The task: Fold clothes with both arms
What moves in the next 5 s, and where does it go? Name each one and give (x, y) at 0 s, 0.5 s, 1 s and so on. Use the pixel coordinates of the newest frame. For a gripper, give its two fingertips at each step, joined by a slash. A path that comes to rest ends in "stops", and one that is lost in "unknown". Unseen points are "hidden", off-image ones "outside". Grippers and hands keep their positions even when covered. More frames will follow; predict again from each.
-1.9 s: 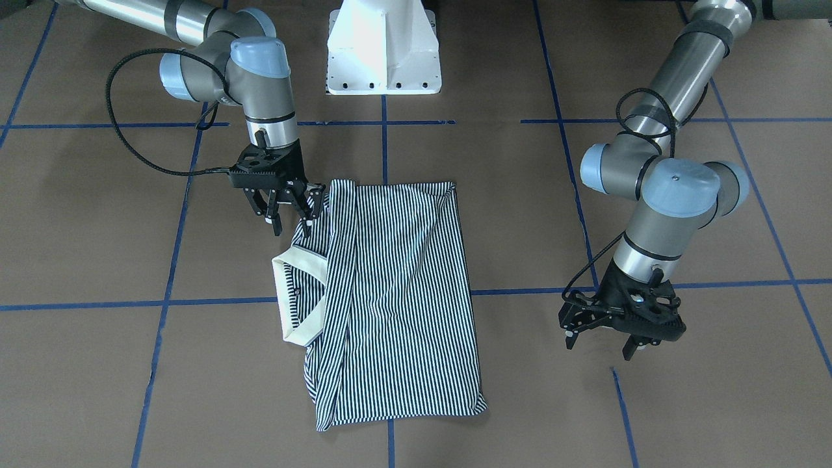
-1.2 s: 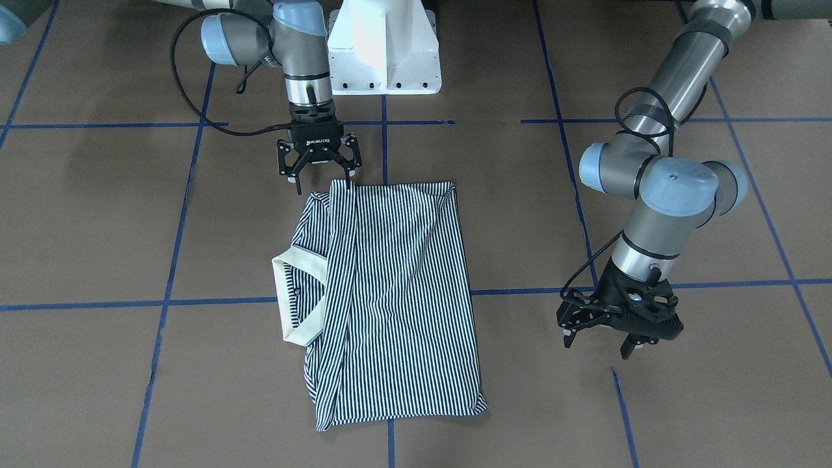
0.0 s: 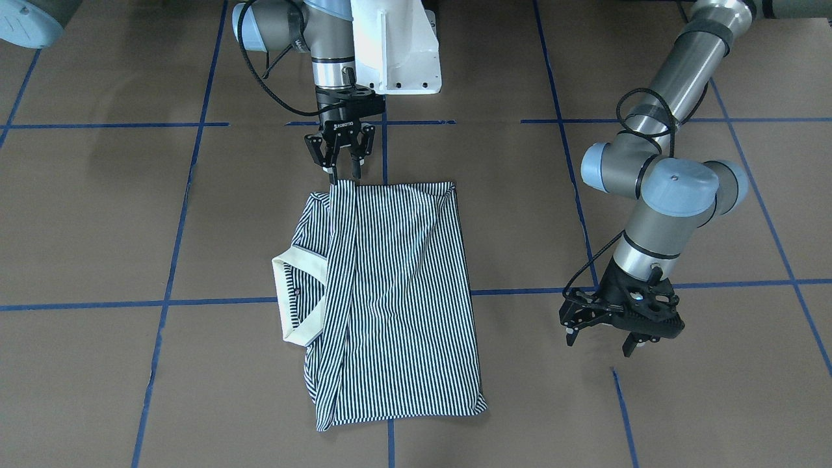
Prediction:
robot's right gripper: (358, 180)/(337, 186) (356, 181)/(340, 186) (354, 183)/(343, 186) (352, 184)/(346, 186) (352, 186)/(352, 186) (340, 191)/(340, 191) (304, 186)/(304, 187) (323, 174)/(297, 180) (340, 202)/(299, 210) (350, 252)/(333, 255) (343, 267)/(328, 271)

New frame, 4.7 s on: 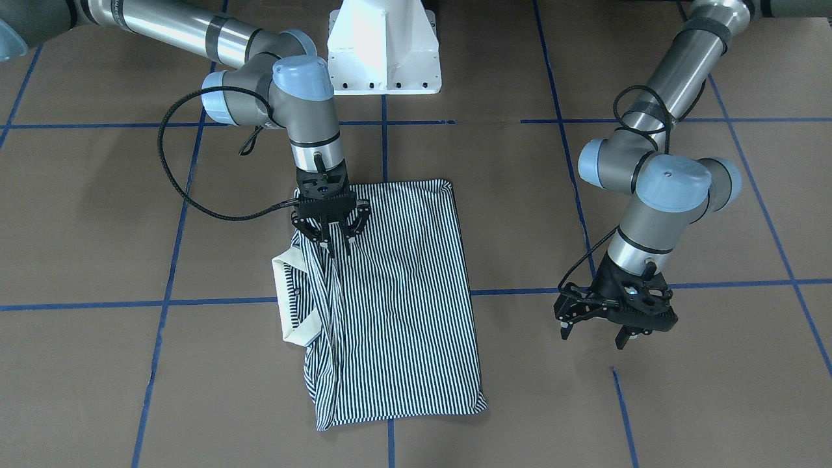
robot's left gripper: (615, 348)/(564, 338) (614, 347)/(563, 337) (613, 347)/(563, 337) (613, 347)/(562, 337) (612, 346)/(561, 337) (608, 344)/(557, 335) (563, 312)/(516, 302) (493, 232)/(452, 223) (457, 205)/(433, 204) stops
robot's right gripper: (350, 260)/(335, 263) (340, 269)/(323, 273) (338, 270)/(325, 272) (331, 271)/(331, 271) (301, 270)/(301, 270) (293, 270)/(280, 272) (296, 250)/(249, 261) (264, 218)/(221, 228) (259, 209)/(218, 218) stops

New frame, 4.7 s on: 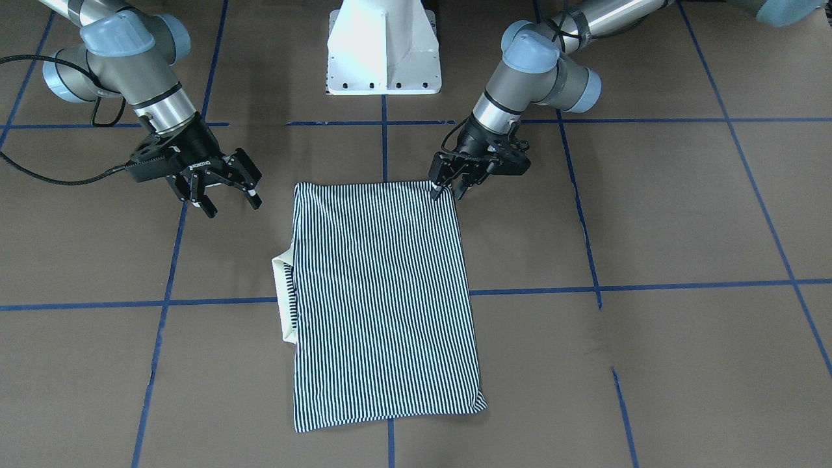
robot's left gripper: (453, 199)/(431, 200) (457, 197)/(434, 198) (451, 194)/(430, 194) (444, 193)/(431, 193) (438, 192)/(434, 192) stops
robot's right gripper: (259, 209)/(218, 218) (259, 210)/(217, 218) (257, 210)/(216, 219) (257, 211)/(216, 219) (259, 211)/(219, 218) (312, 204)/(280, 200) (331, 189)/(304, 181) (334, 188)/(309, 178) (336, 200)/(311, 190) (333, 207)/(308, 196) (332, 207)/(308, 197)

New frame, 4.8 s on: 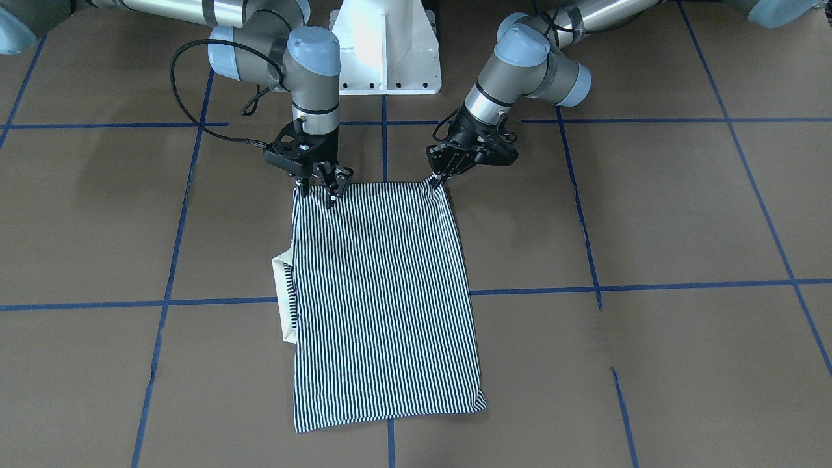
striped shirt with white collar: (381, 304) (381, 304) (381, 303) (381, 275) (381, 223) (383, 201) (384, 201) (385, 219) (385, 229) stops
robot's left gripper: (433, 188)/(432, 188) (434, 189)/(433, 189) (433, 188)/(432, 188) (429, 181)/(428, 181) (424, 120)/(423, 120) (436, 78)/(435, 78) (435, 108)/(433, 108) (452, 150)/(450, 150) (458, 223)/(457, 223) (463, 245)/(461, 245) (462, 247)/(461, 247)
robot's right gripper: (332, 207)/(308, 197) (332, 207)/(310, 198) (325, 204)/(321, 202) (328, 200)/(326, 199) (327, 140)/(324, 139) (320, 95)/(318, 94) (321, 125)/(318, 124) (332, 171)/(330, 170) (341, 218)/(338, 216) (337, 236)/(335, 235) (339, 247)/(336, 245)

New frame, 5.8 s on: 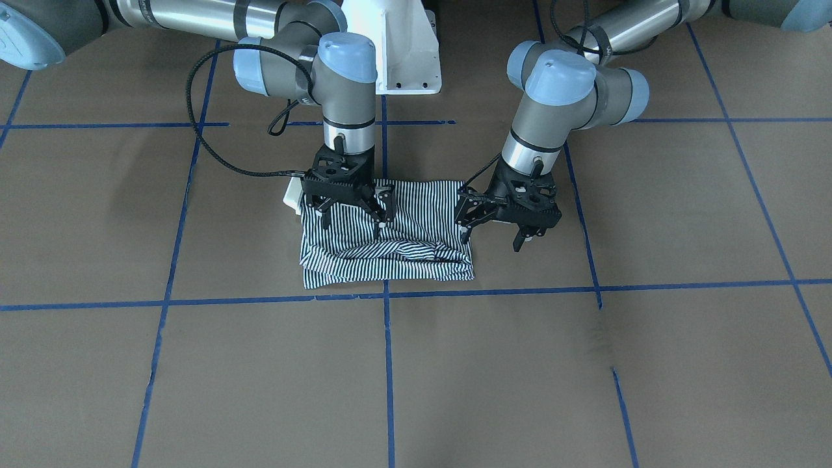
robot's left gripper: (510, 251)/(466, 245) (513, 251)/(465, 243) (513, 251)/(465, 243) (509, 250)/(463, 244) (475, 246)/(430, 243) (459, 238)/(416, 234) (460, 251)/(416, 250) (494, 292)/(448, 295) (535, 328)/(485, 325) (548, 334)/(498, 324) (549, 334)/(500, 323)
robot's right gripper: (375, 240)/(329, 231) (381, 229)/(335, 225) (342, 281)/(295, 272) (286, 334)/(234, 325) (295, 333)/(241, 328) (295, 332)/(241, 326) (291, 331)/(237, 326) (288, 331)/(235, 327) (303, 319)/(251, 316) (350, 243)/(300, 240) (343, 190)/(296, 186)

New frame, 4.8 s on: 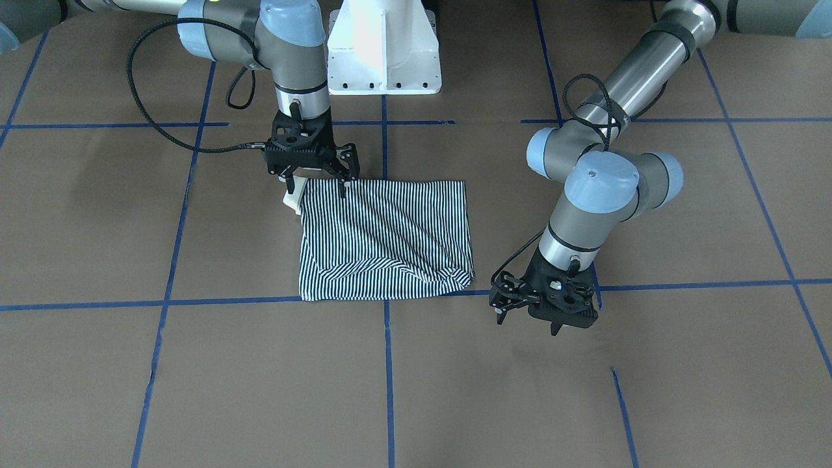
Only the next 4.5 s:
robot's left gripper: (549, 334)/(500, 323) (549, 333)/(499, 323) (550, 332)/(501, 322) (550, 332)/(501, 321) (550, 331)/(501, 321) (559, 317)/(510, 304) (613, 297)/(561, 280) (782, 233)/(715, 213) outside/(796, 156) outside/(826, 146)
robot's right gripper: (344, 197)/(296, 194) (342, 188)/(297, 184) (339, 192)/(294, 188) (340, 195)/(297, 192) (341, 194)/(297, 192) (311, 201)/(260, 201) (160, 215)/(95, 222) outside outside outside

